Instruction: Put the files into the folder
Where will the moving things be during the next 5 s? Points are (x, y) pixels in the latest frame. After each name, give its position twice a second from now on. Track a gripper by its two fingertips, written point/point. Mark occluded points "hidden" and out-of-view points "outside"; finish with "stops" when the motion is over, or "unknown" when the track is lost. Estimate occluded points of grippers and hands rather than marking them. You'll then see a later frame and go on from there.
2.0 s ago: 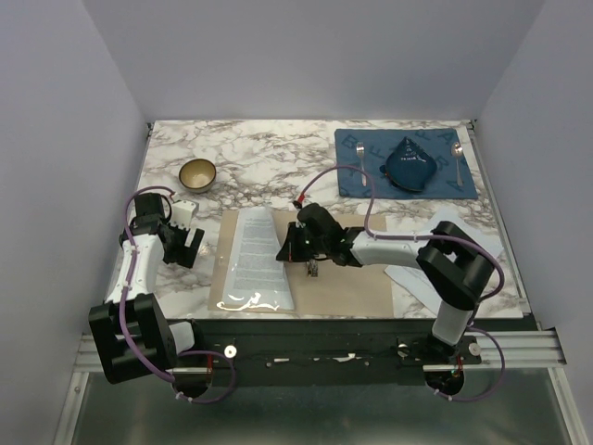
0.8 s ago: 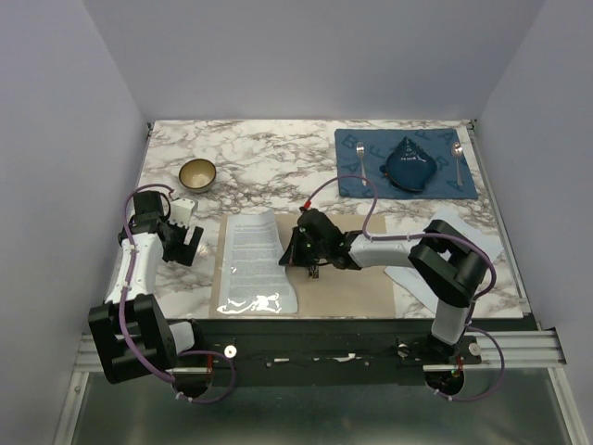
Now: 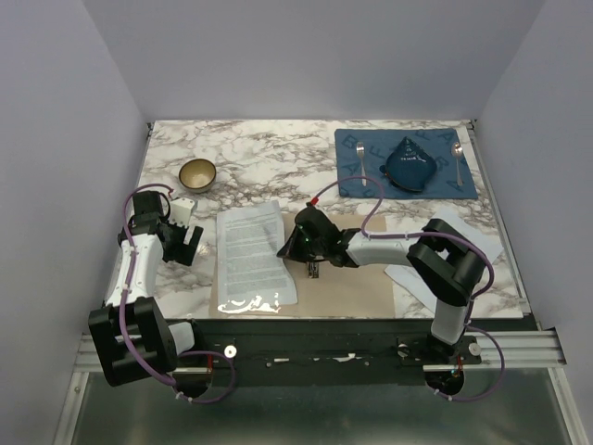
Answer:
printed sheet with glossy cover: (254, 255) (252, 262) (253, 263) (255, 263) (255, 263) (252, 263) (247, 261) (246, 261) (252, 241) (254, 236) (256, 235)
robot's left gripper: (161, 249)/(190, 258) (161, 248)/(190, 258) (160, 248)/(190, 258) (153, 239)/(184, 249) (212, 215)/(234, 228) (272, 231)/(282, 239) (296, 245)/(302, 249) (297, 250)/(300, 252) (303, 243)/(306, 245) (294, 242)/(306, 251) (285, 258)/(294, 267)
robot's right gripper: (279, 254)/(279, 254) (275, 263)/(275, 263) (271, 261)/(281, 265) (297, 258)/(309, 260) (322, 268)/(329, 269) (313, 266)/(318, 268) (313, 264)/(313, 265) (312, 263)/(312, 263) (314, 259)/(315, 259) (321, 250)/(321, 250) (321, 248)/(324, 250)

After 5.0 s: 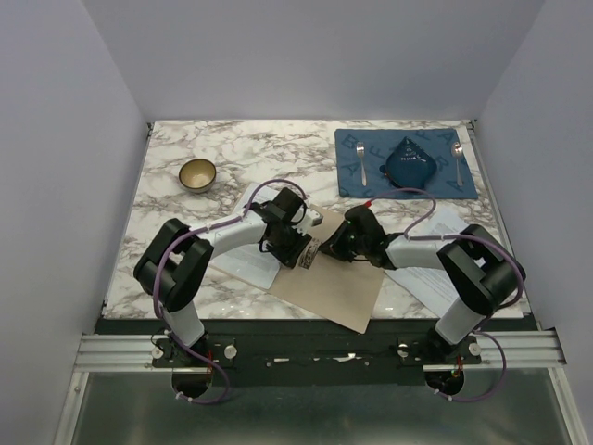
robot's left gripper: (286, 258)/(295, 267) (293, 256)/(301, 263) (290, 250)/(299, 257) (292, 246)/(301, 252) (298, 249)/(304, 254) (297, 256)/(307, 263) (300, 252)/(306, 257) stops
robot's right gripper: (322, 248)/(324, 250) (318, 243)/(319, 243) (325, 241)/(325, 242) (331, 249)/(331, 249) (322, 261)/(322, 261) (317, 258)/(317, 258) stops

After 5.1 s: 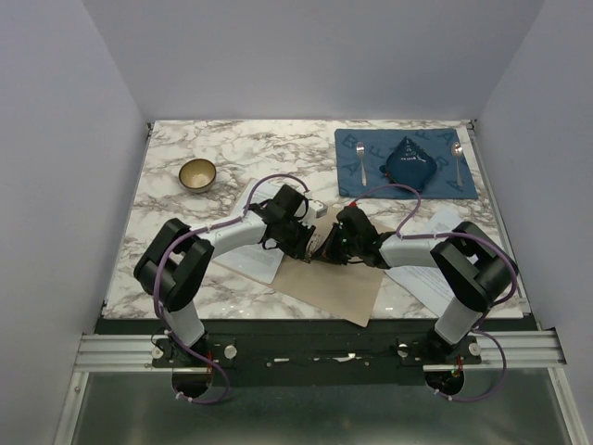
printed sheet with glossy cover: (254, 231) (254, 231) (254, 231) (254, 231) (254, 231) (252, 233) (242, 248) stops

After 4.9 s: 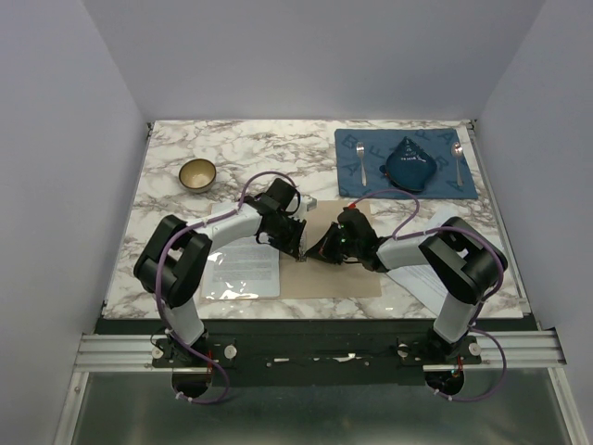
robot's left gripper: (296, 255)/(298, 256) (297, 256)/(299, 257) (297, 257)/(297, 257) (297, 257)/(297, 257) (298, 258)/(298, 258) (306, 239)/(306, 239) (275, 231)/(275, 231) (258, 245)/(258, 245) (257, 242)/(257, 242) (256, 242)/(256, 242) (252, 246)/(252, 246)
robot's right gripper: (309, 254)/(309, 254) (309, 254)/(309, 254) (309, 254)/(309, 254) (309, 254)/(309, 254) (308, 255)/(308, 255) (309, 256)/(309, 256) (315, 254)/(315, 254) (313, 252)/(313, 252) (297, 249)/(297, 249) (290, 245)/(290, 245) (286, 215)/(286, 215)

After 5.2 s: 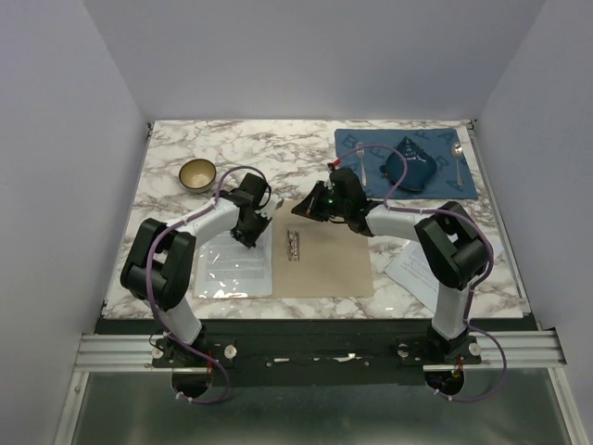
white printed sheet: (443, 262) (443, 262) (443, 262) (443, 262) (443, 262) (443, 262) (443, 263) (447, 264) (443, 265) (433, 265) (372, 265)
robot's right gripper: (292, 212)/(292, 212) (305, 249)/(305, 249) (293, 252)/(293, 252) (287, 248)/(287, 248) (288, 236)/(288, 236) (293, 227)/(294, 227) (360, 224)/(375, 231) (391, 265)/(405, 270) (396, 269)/(396, 269) (382, 264)/(382, 264) (307, 274)/(307, 274)

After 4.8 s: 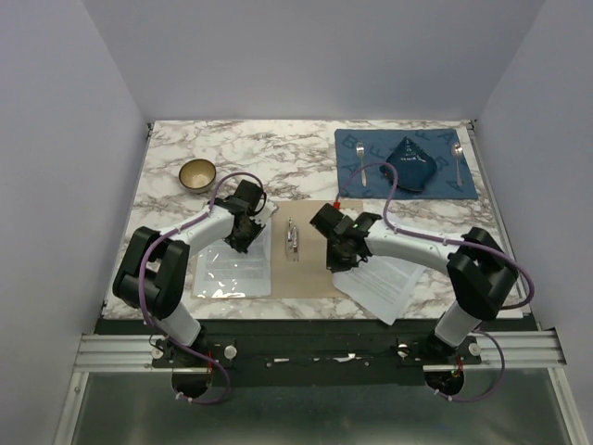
white printed sheet: (389, 267) (338, 261) (338, 261) (338, 261) (333, 259) (330, 257) (329, 256) (333, 262) stops
robot's left gripper: (241, 250)/(241, 250) (241, 246)/(241, 246) (247, 228)/(247, 228) (268, 218)/(268, 218) (281, 219)/(281, 219) (281, 221)/(281, 221) (282, 223)/(282, 223) (289, 232)/(289, 232) (292, 237)/(292, 237) stops
robot's right gripper: (334, 270)/(334, 270) (292, 278)/(310, 273) (360, 253)/(380, 257) (365, 257)/(381, 262) (367, 253)/(371, 254) (365, 247)/(365, 247) (362, 242)/(362, 242) (370, 256)/(370, 256) stops

